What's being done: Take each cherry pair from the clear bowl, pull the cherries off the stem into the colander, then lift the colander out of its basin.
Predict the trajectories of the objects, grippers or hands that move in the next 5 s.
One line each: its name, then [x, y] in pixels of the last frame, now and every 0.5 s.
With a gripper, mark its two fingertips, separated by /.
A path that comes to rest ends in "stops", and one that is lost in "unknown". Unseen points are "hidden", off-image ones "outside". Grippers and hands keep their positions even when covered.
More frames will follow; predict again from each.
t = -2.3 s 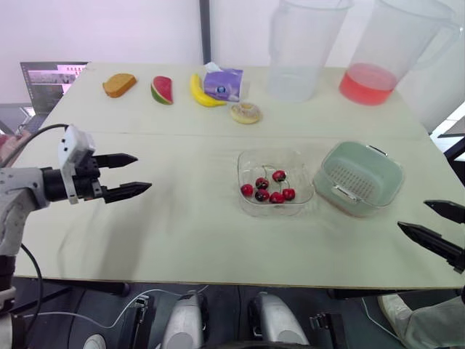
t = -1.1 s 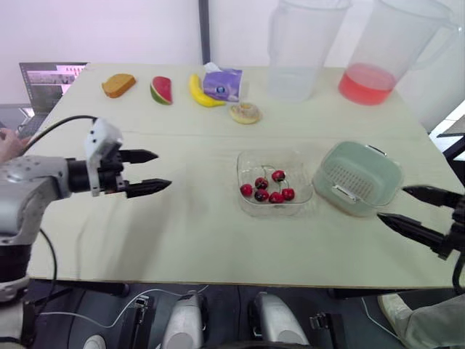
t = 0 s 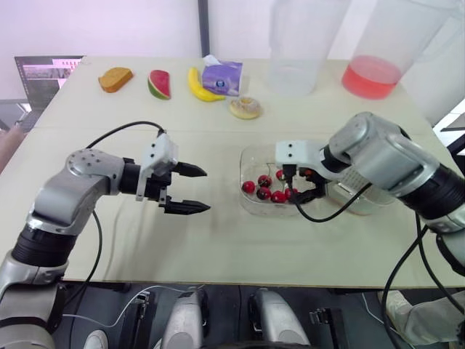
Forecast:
red cherry: [291, 193] [291, 193] [291, 193] [291, 193] [294, 195] [294, 195] [291, 182] [284, 165] [268, 170] hidden hidden
red cherry: [278, 197] [278, 197] [278, 197] [278, 197] [281, 197] [281, 198] [277, 185] [269, 169] [253, 173] stops
green cherry stem: [286, 184] hidden hidden hidden hidden hidden hidden [281, 157] [268, 159] [267, 156] [265, 155]
left gripper: [207, 174]/[211, 207] [207, 175]/[212, 207] [208, 175]/[213, 207] [208, 175]/[213, 207] [210, 175]/[215, 208] [210, 173]/[216, 205] [212, 164]/[219, 195] [223, 149]/[233, 177] [257, 135]/[276, 151] [268, 144]/[288, 154] [267, 145]/[279, 152]
right gripper: [286, 174]/[289, 199] [287, 179]/[290, 198] [288, 181]/[291, 196] [287, 177]/[291, 196] [290, 179]/[295, 201] [292, 187]/[293, 201] [290, 177]/[289, 187] [284, 161]/[284, 171] [267, 164]/[267, 175] [267, 161]/[267, 172] [268, 157]/[267, 175]

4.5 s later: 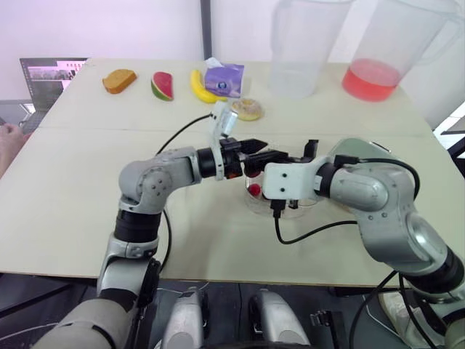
red cherry: hidden hidden [264, 165] [255, 165] [251, 163] [252, 165] [259, 178] [320, 168] hidden hidden hidden
red cherry: [252, 170] [252, 173] [251, 175] [239, 174] [230, 171] [230, 171] [227, 167] stops
green cherry stem: [267, 156] [265, 155] [262, 154] [254, 153] [248, 152] [247, 152] [245, 150] stops
left gripper: [268, 144]/[288, 154] [267, 145]/[279, 152] [265, 146]/[270, 149] [258, 146]/[260, 147] [256, 143]/[256, 146] [256, 143]/[256, 146] [254, 138]/[254, 141] stops
right gripper: [267, 161]/[267, 172] [268, 157]/[267, 175] [268, 154]/[268, 178] [268, 151]/[260, 176] [256, 151]/[245, 173] [251, 155]/[241, 172] [259, 170]/[251, 182] [321, 163]/[312, 170] [335, 157]/[325, 168] [295, 165]/[283, 183] [254, 172]/[241, 198]

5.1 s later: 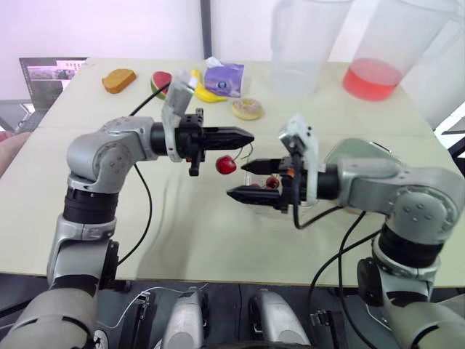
red cherry: [226, 165] [227, 165] [232, 167] [284, 155] [349, 163] [372, 183] [365, 190] hidden hidden hidden hidden
green cherry stem: [245, 150] [246, 151] [247, 151] [246, 151] [244, 153] [243, 154] [241, 155] [220, 161] [188, 169] [157, 177] [160, 180]
left gripper: [254, 137]/[254, 140] [256, 137]/[256, 140] [256, 137]/[256, 140] [255, 136]/[256, 139] [255, 136]/[255, 139] [254, 138]/[254, 141] [251, 139]/[251, 142] [228, 146]/[228, 149] [192, 156]/[194, 159] [156, 166]/[159, 168] [133, 168]/[155, 169]
right gripper: [240, 167]/[227, 192] [230, 151]/[212, 172] [232, 160]/[222, 171] [283, 150]/[273, 158] [348, 159]/[339, 164] [371, 176]/[363, 179] [372, 155]/[352, 163] [360, 148]/[337, 165] [333, 160]/[315, 186] [305, 173]/[293, 207] [298, 173]/[287, 210]

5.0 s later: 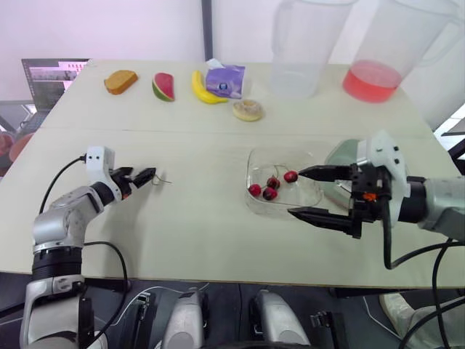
dark red cherry: [270, 193] [266, 193] [268, 193] [269, 193] [270, 194] [270, 195] [274, 183] [274, 172] [269, 167] [265, 163] [260, 159]
red cherry: [254, 190] [251, 190] [253, 190] [254, 189] [254, 188] [254, 189] [257, 178] [257, 168] [253, 164] [248, 160] [243, 157]
green cherry stem: [266, 180] [263, 180] [266, 180] [266, 180] [266, 181] [266, 184] [272, 170] [273, 157] [269, 153] [265, 149] [260, 145]
left gripper: [133, 168]/[155, 169] [182, 135]/[196, 163] [209, 170]/[210, 206] [211, 169]/[213, 204] [213, 166]/[215, 202] [213, 163]/[216, 197] [215, 158]/[219, 192] [227, 152]/[231, 179] [245, 146]/[248, 163] [262, 140]/[264, 147] [267, 137]/[268, 139]
right gripper: [298, 173]/[287, 210] [299, 171]/[288, 205] [286, 161]/[275, 191] [279, 168]/[273, 196] [274, 176]/[269, 203] [271, 187]/[264, 202] [275, 177]/[271, 187] [274, 166]/[273, 178] [267, 162]/[268, 173] [260, 157]/[262, 168] [257, 150]/[261, 170]

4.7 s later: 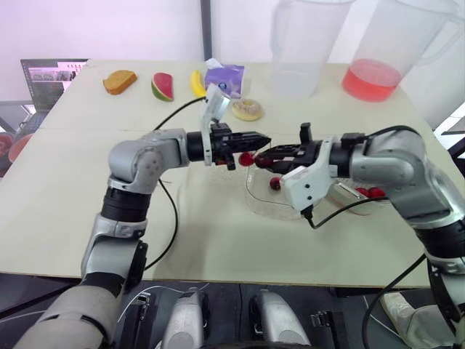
dark red cherry: [263, 161] [257, 158] [253, 155] [252, 151] [253, 149] [258, 151] [284, 160] [350, 155] [373, 173] [363, 185] hidden
red cherry: [246, 159] [241, 156] [236, 153] [234, 148] [234, 145] [235, 147] [232, 146] [229, 150] stops
green cherry stem: [264, 147] [258, 144] [253, 142] [253, 137] [254, 135] [255, 136] [250, 136] [245, 141] stops
left gripper: [270, 138]/[271, 140] [265, 136]/[266, 138] [261, 133]/[262, 135] [262, 127]/[262, 129] [263, 123]/[263, 126] [264, 125]/[264, 128] [260, 123]/[260, 126] [255, 128]/[255, 130] stops
right gripper: [257, 155]/[259, 167] [256, 146]/[262, 172] [256, 139]/[262, 174] [257, 139]/[250, 165] [259, 141]/[244, 159] [261, 146]/[248, 159] [286, 156]/[275, 166] [350, 152]/[339, 159] [380, 146]/[360, 152] [358, 129]/[330, 138] [254, 155]/[238, 172]

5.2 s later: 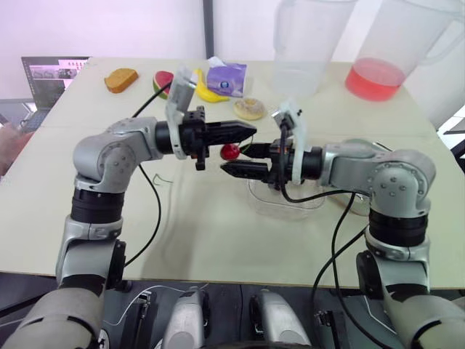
red cherry: [230, 152] [232, 150] [236, 166] [284, 162] [352, 167] [371, 175] [363, 173] [354, 172] hidden hidden hidden
green cherry stem: [247, 142] [248, 141] [246, 143] [234, 150] [223, 158] [220, 160] [217, 160] [214, 159] [181, 163] [153, 175] [158, 180]
left gripper: [256, 129]/[256, 132] [257, 129]/[257, 131] [258, 129]/[258, 132] [246, 137]/[246, 140] [236, 146]/[236, 149] [233, 148]/[233, 151] [229, 148]/[229, 151] [226, 148]/[226, 151] [189, 151]/[189, 153] [157, 163]/[158, 165] [160, 170]/[162, 172]
right gripper: [238, 149]/[220, 167] [232, 146]/[220, 156] [237, 161]/[226, 171] [284, 158]/[273, 166] [351, 164]/[340, 171] [361, 173]/[350, 185] [338, 175]/[326, 196] [314, 176]/[302, 207] [298, 172]/[286, 206] [288, 167]/[275, 201] [284, 169]/[272, 203]

